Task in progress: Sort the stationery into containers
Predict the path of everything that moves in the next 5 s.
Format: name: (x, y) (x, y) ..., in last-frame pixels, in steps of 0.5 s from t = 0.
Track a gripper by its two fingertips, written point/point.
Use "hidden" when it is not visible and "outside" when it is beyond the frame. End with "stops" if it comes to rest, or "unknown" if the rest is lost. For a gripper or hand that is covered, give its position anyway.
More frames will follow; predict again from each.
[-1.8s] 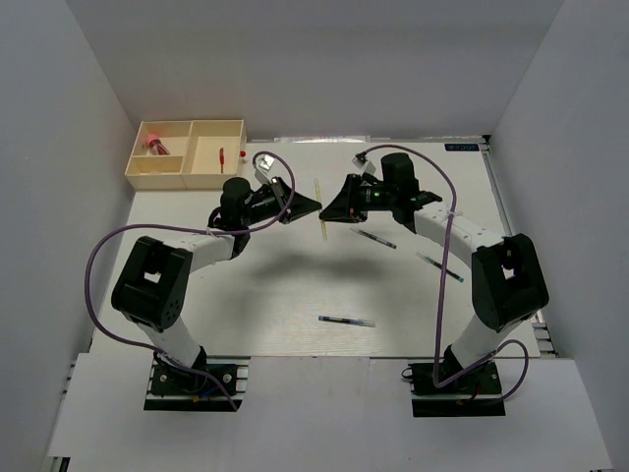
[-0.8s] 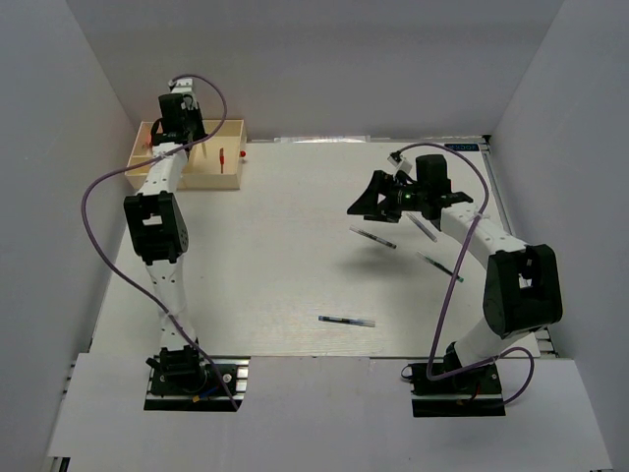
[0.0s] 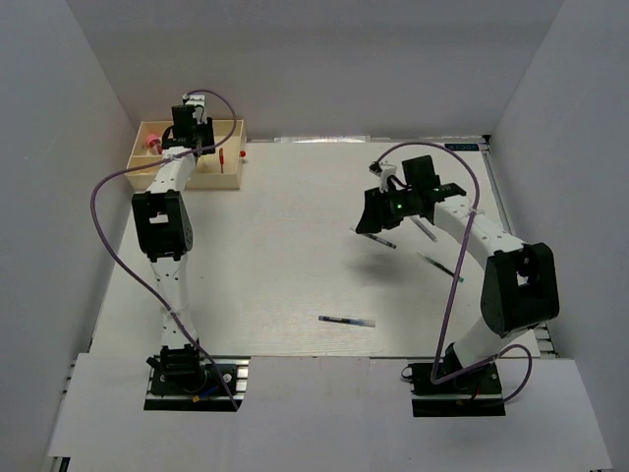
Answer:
dark blue pen with clear cap: (347, 321) (347, 321) (347, 319) (346, 310) (340, 289) (331, 268) (327, 272) (302, 233) (245, 139) (217, 143) (211, 158)
robot's left gripper: (196, 146)/(210, 146) (200, 133)/(215, 130) (212, 161)/(226, 158) (221, 163)/(233, 163) (277, 230)/(282, 230) (308, 271)/(312, 272) (324, 287)/(325, 287) (308, 264)/(309, 265) (223, 126)/(225, 126) (214, 153)/(216, 153) (207, 166)/(216, 166)
robot's right gripper: (356, 231)/(366, 227) (352, 307)/(355, 293) (358, 323)/(359, 308) (356, 307)/(356, 307) (350, 272)/(350, 272) (342, 264)/(342, 264) (338, 266)/(338, 265) (353, 273)/(350, 249) (372, 288)/(374, 259) (367, 271)/(377, 242) (371, 258)/(389, 235)

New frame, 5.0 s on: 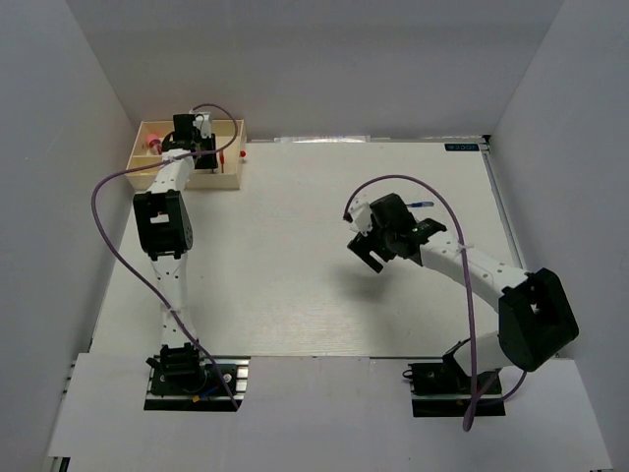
black pen: hidden (374, 237) (374, 237) (374, 235) (343, 189) (331, 195) (330, 193) (331, 191) (276, 142) (227, 127) (223, 147)
robot's left gripper: (208, 166)/(216, 165) (204, 140)/(217, 139) (206, 108)/(221, 109) (230, 185)/(240, 182) (267, 211)/(272, 207) (315, 203)/(320, 201) (333, 212)/(338, 210) (336, 211)/(337, 210) (295, 189)/(296, 189) (210, 118)/(212, 118) (221, 160)/(222, 160)
robot's right gripper: (371, 260)/(388, 236) (385, 239)/(401, 227) (380, 245)/(389, 235) (382, 240)/(382, 240) (346, 198)/(346, 198) (334, 203)/(334, 203) (332, 203)/(332, 203) (333, 203)/(333, 203) (351, 191)/(360, 202) (369, 198)/(380, 201) (372, 205)/(384, 207)

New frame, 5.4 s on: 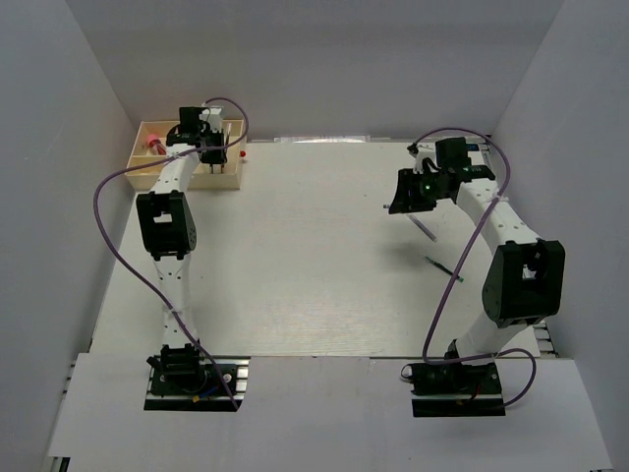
grey-purple pen: (422, 227) (422, 227) (422, 227) (422, 225) (408, 221) (370, 200) (344, 181) (341, 181) (340, 180) (338, 177) (276, 145)
robot's left gripper: (224, 160)/(226, 160) (223, 162)/(236, 163) (225, 137)/(238, 137) (234, 149)/(246, 149) (239, 153)/(250, 153) (282, 188)/(288, 189) (329, 196)/(335, 195) (334, 198)/(339, 197) (342, 197)/(345, 195) (343, 197)/(344, 196) (280, 165)/(282, 164)
robot's right gripper: (390, 211)/(402, 210) (421, 225)/(426, 224) (429, 234)/(435, 231) (418, 225)/(427, 221) (415, 228)/(415, 228) (363, 182)/(363, 182) (340, 177)/(340, 177) (339, 174)/(339, 174) (339, 173)/(339, 174) (340, 172)/(340, 173) (375, 161)/(386, 171)

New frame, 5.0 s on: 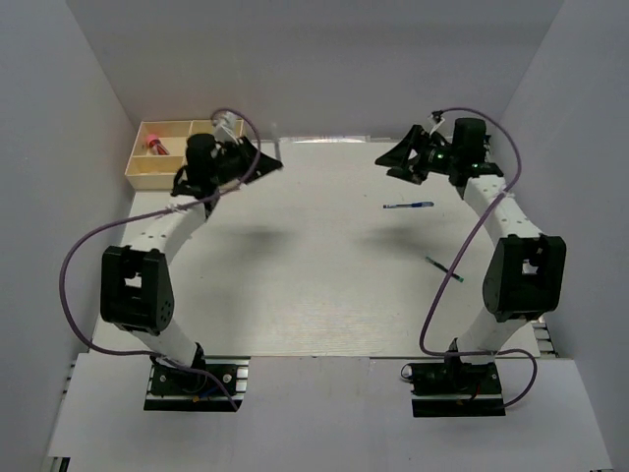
grey-purple pen: (276, 145) hidden hidden (216, 150) hidden hidden (220, 136) stops
green pen: (440, 267) (440, 267) (440, 267) (440, 267) (440, 267) (431, 263) (384, 201) (363, 173) (360, 178) (356, 181) (355, 183)
robot's left gripper: (280, 165)/(281, 164) (207, 145)/(209, 145) (207, 165)/(213, 164) (209, 149)/(225, 148) (220, 126)/(236, 127) (232, 151)/(247, 155) (276, 192)/(286, 199) (329, 211)/(334, 214) (348, 204)/(353, 205) (351, 206)/(356, 206) (348, 211)/(353, 211)
robot's right gripper: (375, 161)/(386, 171) (415, 205)/(434, 202) (430, 221)/(445, 216) (440, 263)/(446, 259) (438, 272)/(448, 263) (437, 264)/(437, 264) (375, 190)/(375, 190) (361, 181)/(361, 181) (358, 180)/(358, 180) (354, 182)/(354, 182) (354, 184)/(354, 184)

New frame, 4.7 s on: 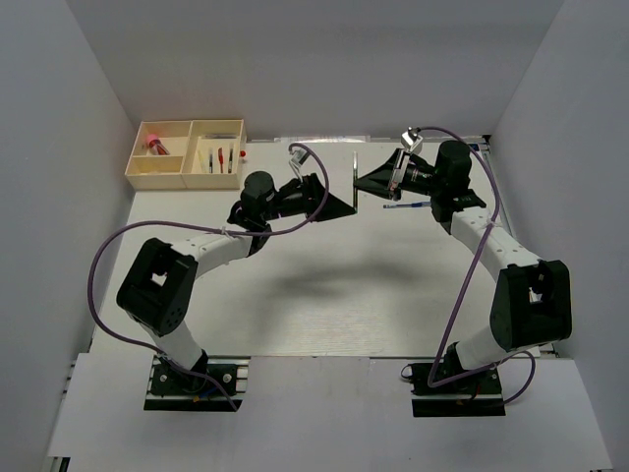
green pen: (355, 182) (355, 183) (354, 183) (350, 180) (308, 155) (217, 92) (218, 140) (213, 154) stops
robot's left gripper: (350, 208)/(355, 209) (350, 207)/(354, 207) (354, 203)/(356, 203) (352, 203)/(352, 203) (306, 175)/(306, 175) (216, 115)/(216, 115) (214, 152)/(214, 152) (205, 152)/(218, 153) (223, 133)/(235, 134) (244, 144)/(253, 147) (245, 154)/(253, 155)
robot's right gripper: (354, 183)/(354, 183) (354, 183)/(354, 183) (353, 183)/(353, 183) (352, 181)/(354, 186) (361, 181)/(370, 195) (370, 188)/(383, 195) (377, 194)/(393, 197) (381, 202)/(399, 202) (404, 195)/(417, 187) (411, 202)/(427, 200) (407, 203)/(429, 213)

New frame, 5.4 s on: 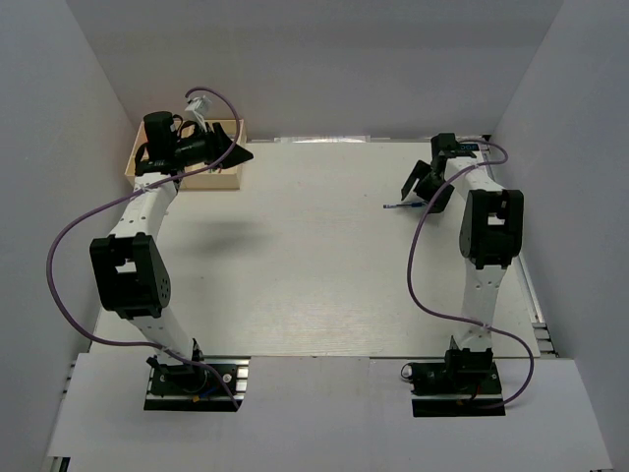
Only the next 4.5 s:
bright blue gel pen: (408, 205) (408, 204) (402, 214) (388, 220) (365, 210) (356, 205) (353, 203) (333, 182) (243, 101) (213, 133)
robot's left gripper: (245, 153)/(253, 155) (245, 163)/(253, 163) (245, 167)/(253, 167) (275, 196)/(280, 198) (328, 222)/(334, 218) (348, 219)/(350, 217) (357, 222)/(358, 221) (349, 219)/(349, 219) (246, 126)/(247, 126) (214, 159)/(215, 158)
robot's right gripper: (405, 200)/(426, 212) (415, 196)/(432, 204) (425, 195)/(425, 195) (386, 210)/(386, 210) (362, 173)/(362, 173) (356, 179)/(356, 179) (355, 178)/(355, 178) (349, 165)/(367, 181) (399, 169)/(414, 177) (403, 188)/(426, 192)

